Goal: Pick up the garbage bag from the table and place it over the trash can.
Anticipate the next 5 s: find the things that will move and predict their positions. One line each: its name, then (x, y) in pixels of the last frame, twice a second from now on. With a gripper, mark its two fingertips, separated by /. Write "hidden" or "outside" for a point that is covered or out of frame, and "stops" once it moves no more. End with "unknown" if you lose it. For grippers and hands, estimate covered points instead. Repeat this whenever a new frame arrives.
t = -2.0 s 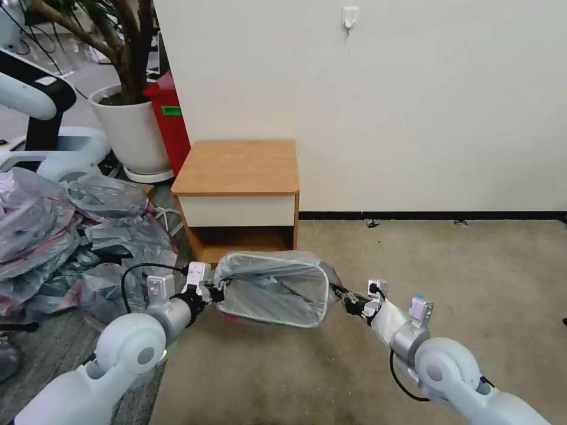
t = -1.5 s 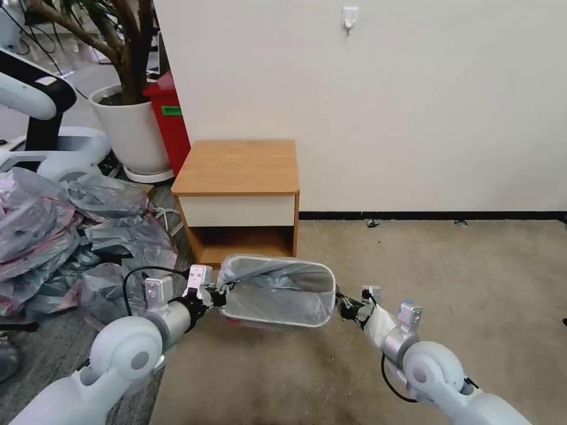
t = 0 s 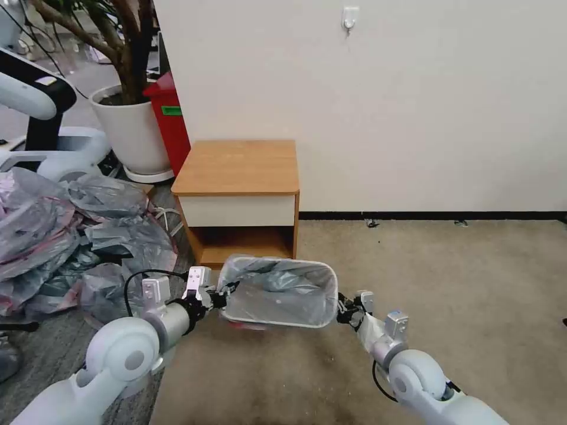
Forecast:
gray garbage bag: (278, 292) (276, 290) (275, 289) (273, 287) (270, 285) (267, 282) (284, 290) (288, 292) (288, 294) (293, 297) (298, 299)
pale green trash can: (277, 292) (276, 291) (274, 290) (272, 290) (269, 288) (267, 286) (283, 292) (286, 295) (287, 297) (292, 299) (297, 301)
robot's left gripper: (238, 284)/(238, 284) (235, 286)/(236, 286) (234, 281)/(235, 281) (233, 280)/(233, 279) (227, 274)/(228, 274) (227, 274)/(228, 274) (243, 272)/(243, 272) (248, 270)/(248, 270) (248, 272)/(248, 272) (255, 274)/(255, 275) (259, 277)/(260, 277)
robot's right gripper: (331, 291)/(326, 291) (346, 285)/(324, 288) (354, 284)/(325, 289) (361, 280)/(330, 289) (375, 273)/(342, 283) (358, 256)/(336, 269) (312, 282)/(310, 283) (301, 298)/(301, 298) (289, 299)/(289, 299) (295, 296)/(294, 296) (293, 295)/(293, 295)

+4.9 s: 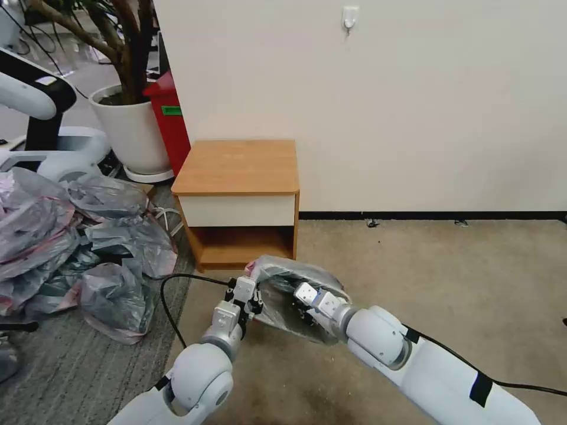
gray garbage bag: (297, 299) (301, 300) (304, 302) (310, 304) (313, 306) (315, 308) (309, 305) (299, 303) (297, 307) (299, 313) (297, 316)
pale green trash can: (296, 301) (300, 302) (303, 303) (308, 306) (311, 308) (313, 310) (308, 307) (299, 305) (296, 309) (298, 319) (297, 321)
robot's left gripper: (258, 277)/(259, 277) (262, 278)/(263, 278) (264, 278)/(264, 278) (266, 280)/(267, 280) (268, 282)/(268, 283) (268, 283)/(268, 283) (264, 283)/(265, 283) (256, 284)/(257, 284) (250, 298)/(250, 298) (254, 316)/(254, 316) (252, 319)/(254, 319)
robot's right gripper: (295, 295)/(294, 295) (291, 296)/(291, 296) (291, 297)/(291, 297) (297, 301)/(297, 301) (303, 302)/(303, 302) (304, 303)/(304, 303) (300, 300)/(300, 300) (298, 299)/(298, 299) (331, 256)/(331, 256) (379, 212)/(366, 217) (406, 216)/(363, 228)

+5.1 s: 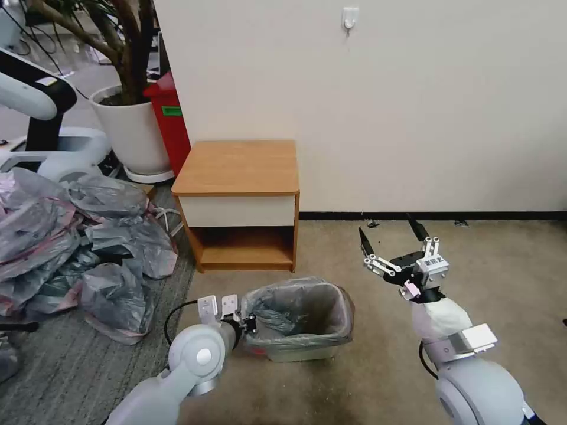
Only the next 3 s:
robot's left gripper: (250, 320)/(255, 319) (244, 319)/(268, 314) (229, 285)/(264, 284) (162, 254)/(207, 259) (150, 276)/(197, 280) (152, 281)/(197, 282) (151, 281)/(196, 282)
robot's right gripper: (409, 217)/(362, 230) (411, 219)/(362, 232) (420, 216)/(372, 226) (449, 242)/(394, 249) (410, 273)/(365, 282) (414, 269)/(368, 275) (414, 268)/(368, 274)

